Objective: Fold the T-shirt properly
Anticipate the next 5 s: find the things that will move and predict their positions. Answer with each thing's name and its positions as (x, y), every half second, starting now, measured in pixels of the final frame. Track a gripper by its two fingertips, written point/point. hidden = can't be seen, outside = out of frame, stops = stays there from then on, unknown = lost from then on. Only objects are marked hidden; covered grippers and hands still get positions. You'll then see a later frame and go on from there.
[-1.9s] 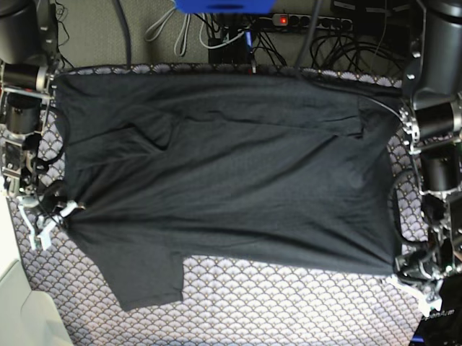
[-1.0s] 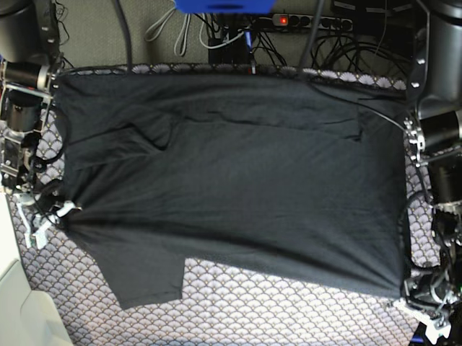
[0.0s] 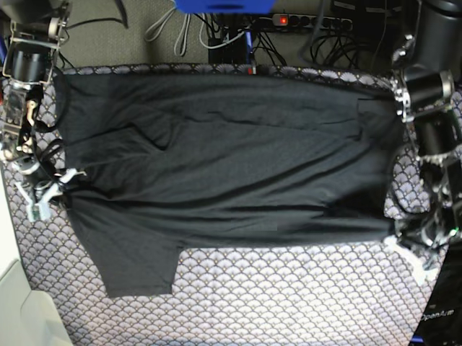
dark grey T-shirt: (219, 168) (218, 157) (217, 153) (217, 149) (216, 144) (216, 140) (215, 137) (215, 132) stops
robot's left gripper: (393, 241)/(392, 242) (398, 217)/(397, 217) (404, 208)/(403, 208) (404, 199)/(403, 199) (414, 191)/(413, 191) (407, 170)/(406, 170) (414, 175)/(413, 175) (412, 167)/(411, 167) (401, 160)/(399, 159) (415, 164)/(387, 151) (423, 166)/(394, 155)
robot's right gripper: (70, 205)/(69, 205) (61, 194)/(60, 194) (54, 188)/(53, 189) (52, 176)/(51, 176) (47, 167)/(46, 167) (49, 152)/(47, 153) (47, 143)/(46, 144) (44, 125)/(43, 125) (50, 120)/(48, 120) (52, 126)/(40, 129) (48, 117)/(34, 122)

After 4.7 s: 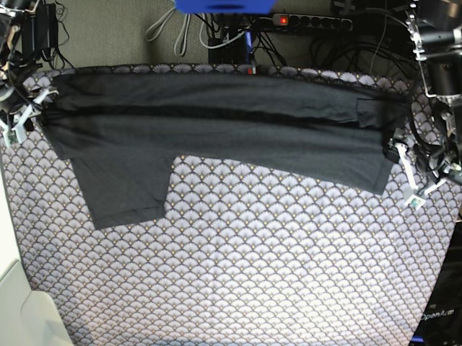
dark grey T-shirt: (215, 130) (215, 130) (215, 130) (215, 130) (215, 130) (215, 130) (215, 129) (216, 128) (222, 126) (227, 123) (231, 121)
robot's left gripper: (414, 165)/(387, 151) (424, 166)/(395, 156) (424, 180)/(396, 170) (429, 149)/(401, 144) (435, 132)/(408, 130) (442, 143)/(413, 139) (442, 167)/(413, 165) (415, 186)/(387, 186) (436, 183)/(408, 183) stops
robot's right gripper: (46, 123)/(35, 127) (47, 111)/(31, 117) (23, 120)/(6, 123) (58, 188)/(40, 192) (89, 209)/(72, 214) (107, 212)/(90, 217) (111, 210)/(102, 213) (94, 206)/(93, 207) (79, 191)/(77, 192) (52, 158)/(51, 159) (63, 119)/(62, 119)

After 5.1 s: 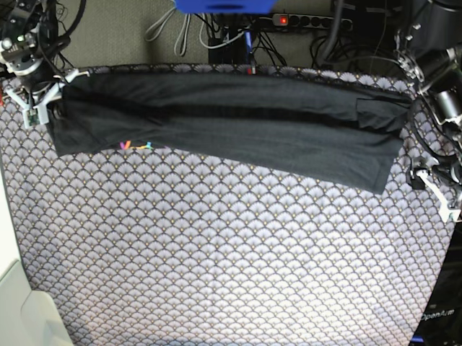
robot's left gripper: (438, 181)/(410, 181) (438, 181)/(410, 181) (438, 177)/(410, 177) (429, 157)/(400, 155) (426, 169)/(397, 167) (396, 154)/(367, 153) (395, 151)/(367, 150) (392, 153)/(364, 151) (397, 146)/(369, 143) (394, 142)/(372, 139) (390, 136)/(384, 135)
robot's right gripper: (64, 114)/(62, 115) (69, 108)/(55, 111) (32, 109)/(18, 109) (40, 117)/(26, 118) (40, 116)/(27, 118) (40, 116)/(27, 117) (44, 116)/(31, 118) (44, 117)/(30, 119) (44, 118)/(30, 120) (43, 122)/(30, 123) (43, 122)/(30, 124)

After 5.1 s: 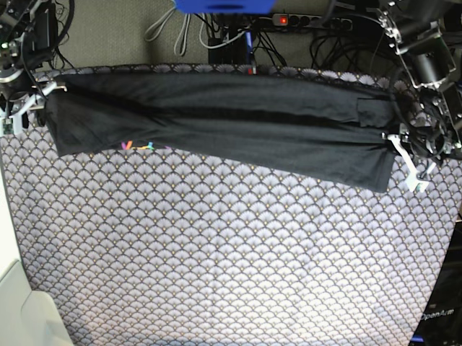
dark grey T-shirt: (230, 121) (227, 120) (223, 119) (210, 118) (192, 117) (181, 116) stops
robot's left gripper: (388, 135)/(385, 135) (392, 135)/(390, 134) (385, 151)/(382, 150) (343, 160)/(340, 159) (263, 153)/(260, 151) (221, 136)/(218, 134) (211, 131)/(208, 129) (201, 123)/(199, 121) (204, 145)/(176, 111) (223, 143)/(198, 106) (220, 126)/(199, 85)

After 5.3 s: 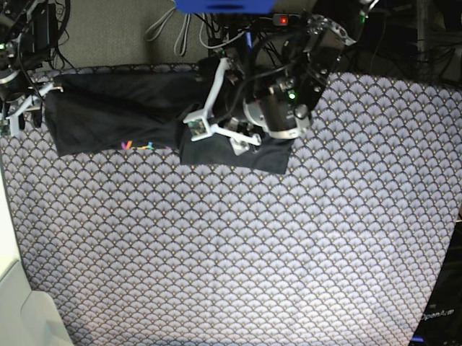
robot's left gripper: (218, 120)/(201, 77) (234, 121)/(222, 84) (219, 112)/(214, 74) (220, 111)/(215, 74) (225, 104)/(224, 92) (217, 103)/(214, 83) (217, 105)/(213, 78) (223, 97)/(220, 78) (220, 92)/(220, 90) (208, 99)/(208, 97) (183, 87)/(183, 86)

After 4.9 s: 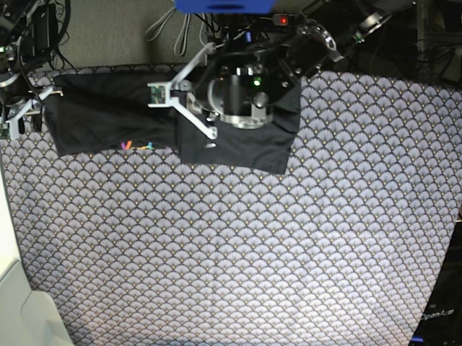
robot's left gripper: (187, 87)/(187, 85) (187, 87)/(187, 85) (208, 114)/(205, 80) (212, 132)/(202, 98) (264, 125)/(264, 124) (333, 155)/(332, 155) (364, 160)/(363, 159) stops
robot's right gripper: (40, 128)/(26, 130) (40, 128)/(26, 130) (40, 132)/(26, 134) (40, 132)/(26, 134) (37, 136)/(22, 138) (32, 120)/(8, 122) (56, 122)/(31, 122) (59, 112)/(35, 111) (55, 122)/(30, 122) (62, 108)/(38, 107) (63, 110)/(40, 108)

